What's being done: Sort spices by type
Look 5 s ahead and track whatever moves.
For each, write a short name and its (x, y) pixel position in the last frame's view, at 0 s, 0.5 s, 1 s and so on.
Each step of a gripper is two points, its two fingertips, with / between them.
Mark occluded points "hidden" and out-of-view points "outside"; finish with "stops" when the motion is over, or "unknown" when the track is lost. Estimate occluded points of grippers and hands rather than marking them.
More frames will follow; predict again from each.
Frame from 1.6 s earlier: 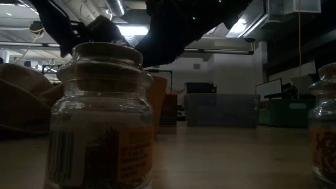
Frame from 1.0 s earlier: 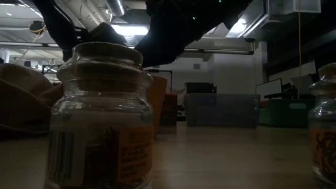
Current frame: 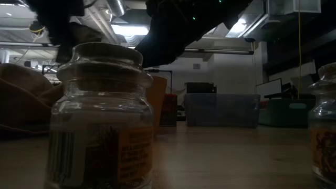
dark spice packet: (80, 46) (67, 60) (57, 71) (55, 78) (50, 84) (48, 84) (47, 84) stops
robot's left gripper: (76, 47)/(76, 47) (45, 67)/(45, 67) (49, 76)/(49, 76) (49, 85)/(50, 85) (46, 93)/(48, 93) (30, 96)/(32, 95) (26, 83)/(27, 79) (30, 71)/(31, 65) (34, 71)/(35, 65) stops
robot's right gripper: (129, 60)/(134, 67) (129, 60)/(134, 67) (129, 59)/(134, 67) (129, 59)/(134, 67) (129, 59)/(134, 67) (129, 59)/(134, 67) (146, 60)/(150, 67) (162, 81)/(165, 82) (165, 85)/(165, 85) (167, 102)/(166, 100) (168, 102)/(167, 101)

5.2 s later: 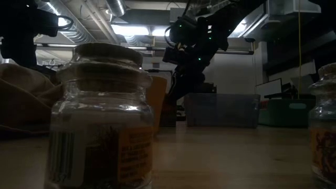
red spice tin: (165, 110) (166, 110) (164, 77) (190, 70) (217, 65) (243, 61) (269, 62) (281, 83) (281, 101) (281, 109) (281, 110)
robot's left gripper: (35, 71)/(35, 65) (35, 71)/(35, 65) (35, 71)/(35, 65) (35, 71)/(35, 65) (39, 71)/(39, 65) (40, 71)/(40, 65) (42, 71)/(42, 65) stops
robot's right gripper: (168, 102)/(167, 101) (169, 102)/(168, 100) (169, 72)/(169, 71) (191, 61)/(190, 62) (220, 61)/(219, 61) (243, 50)/(245, 49) (268, 57)/(277, 53) (277, 78)/(288, 72) (276, 93)/(288, 88) (276, 100)/(289, 95) (275, 100)/(288, 95)

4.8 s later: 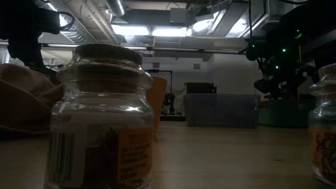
glass spice jar with orange label: (334, 126) (334, 126) (334, 126) (334, 126) (334, 126) (334, 126) (333, 126) (329, 126) (315, 125) (286, 124) (234, 96)
robot's left gripper: (43, 71)/(43, 65) (43, 71)/(43, 65) (43, 71)/(42, 65) (42, 71)/(42, 65) (18, 55)/(14, 44) (16, 53)/(13, 41) (18, 53)/(15, 42) (18, 53)/(15, 42) (21, 54)/(19, 43) stops
robot's right gripper: (275, 100)/(288, 95) (273, 93)/(285, 88) (252, 76)/(262, 76) (234, 49)/(240, 57) (233, 17)/(234, 36) (292, 25)/(263, 59) outside/(322, 82) outside/(335, 140) outside/(311, 149) (280, 157)/(243, 144) (190, 124)/(187, 116)

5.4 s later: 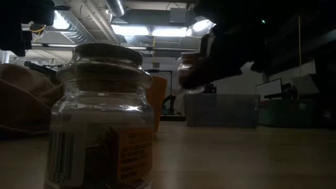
glass spice jar with orange label: (192, 73) (196, 83) (200, 92) (203, 102) (201, 111) (202, 105) (202, 99) (203, 101) stops
robot's left gripper: (23, 54)/(20, 44) (26, 55)/(23, 45) (27, 55)/(24, 45) (28, 55)/(25, 45) (28, 55)/(25, 45) (28, 55)/(25, 45) (30, 53)/(27, 42) stops
robot's right gripper: (183, 86)/(182, 81) (192, 80)/(192, 76) (197, 93)/(198, 91) (199, 115)/(200, 113) (200, 118)/(200, 115) (196, 111)/(197, 108) (196, 106)/(196, 103) (196, 107)/(197, 104) (196, 109)/(198, 106) stops

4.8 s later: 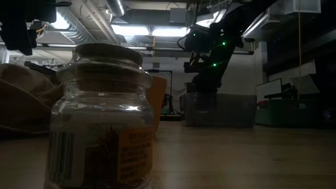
glass spice jar with orange label: (203, 103) (202, 104) (198, 111) (194, 117) stops
robot's left gripper: (30, 53)/(27, 42) (45, 49)/(40, 39) (46, 48)/(41, 38) (46, 47)/(42, 37) (46, 47)/(42, 37) (55, 9)/outside outside outside outside outside outside
robot's right gripper: (196, 108)/(200, 106) (195, 108)/(199, 106) (191, 106)/(196, 104) (190, 107)/(198, 105) (192, 107)/(197, 104) (199, 99)/(204, 97) (192, 80)/(195, 80) (191, 69)/(191, 70) (194, 62)/(191, 62) (195, 61)/(191, 61) (192, 60)/(190, 60)

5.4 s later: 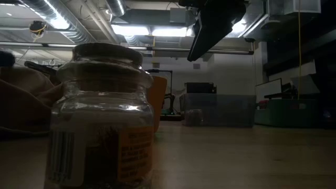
robot's left gripper: outside outside outside outside outside outside outside outside outside outside (3, 32)/(3, 29)
robot's right gripper: (192, 59)/(190, 60) (192, 59)/(190, 60) (192, 59)/(190, 60) (192, 59)/(190, 60) (192, 59)/(190, 60) (200, 64)/(195, 63) stops

